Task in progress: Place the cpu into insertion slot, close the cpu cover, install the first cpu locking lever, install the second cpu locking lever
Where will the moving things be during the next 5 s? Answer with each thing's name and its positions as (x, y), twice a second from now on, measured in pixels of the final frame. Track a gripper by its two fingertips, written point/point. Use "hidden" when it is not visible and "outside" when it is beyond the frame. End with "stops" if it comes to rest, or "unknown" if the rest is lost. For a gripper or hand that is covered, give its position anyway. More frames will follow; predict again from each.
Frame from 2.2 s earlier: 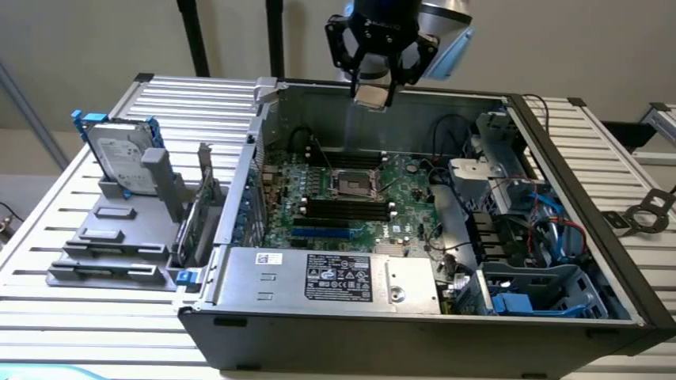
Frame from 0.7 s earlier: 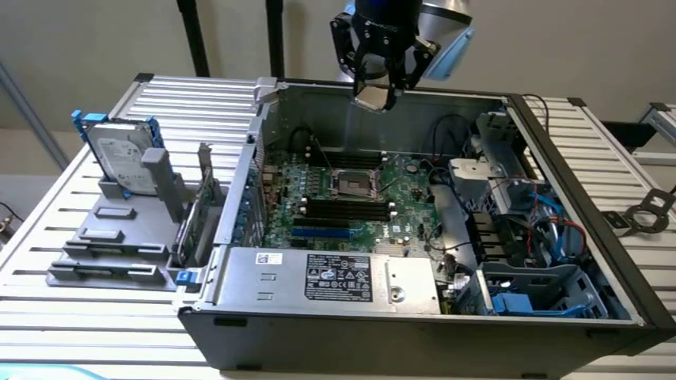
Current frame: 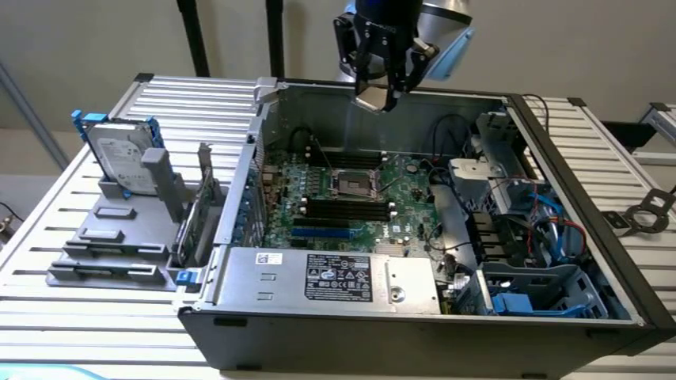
gripper: (387, 111)/(362, 99) (387, 112)/(363, 99) (387, 113)/(365, 99) (386, 114)/(366, 100) (386, 116)/(367, 100) (385, 117)/(369, 101) (385, 118)/(370, 102) (384, 120)/(372, 103) (383, 121)/(373, 104) stops

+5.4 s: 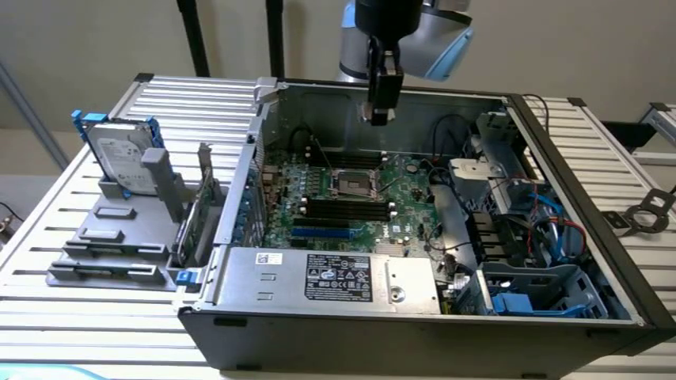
silver CPU chip: (378, 112) (376, 114) (374, 116) (372, 118) (370, 121) (369, 126) (367, 131) (367, 135) (366, 140) (365, 145) (364, 150)
gripper: (378, 126)/(374, 109) (375, 128)/(374, 110) (372, 129)/(372, 112) (370, 130)/(370, 113) (368, 134)/(368, 116) (367, 139)/(367, 121) (366, 144)/(365, 125) (365, 148)/(364, 130) (365, 153)/(364, 135) (364, 158)/(363, 139) (363, 162)/(362, 144)

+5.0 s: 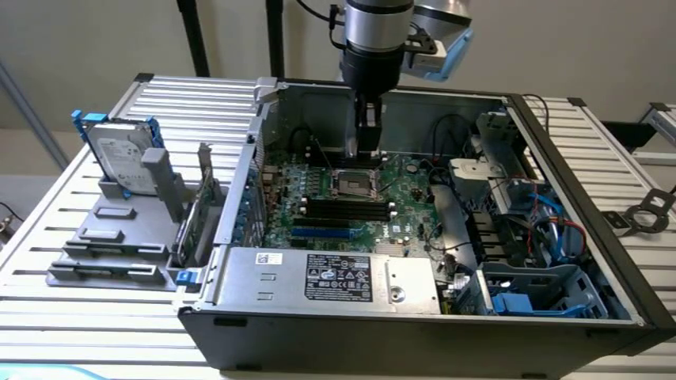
silver CPU chip: (364, 150) (363, 154) (362, 158) (361, 161) (361, 165) (360, 168) (359, 171) (359, 174) (358, 176) stops
gripper: (363, 162)/(362, 144) (363, 166)/(361, 148) (362, 171)/(361, 152) (361, 173)/(360, 155) (361, 175)/(359, 157) (360, 179)/(359, 161) (359, 183)/(358, 165) (359, 187)/(358, 168) stops

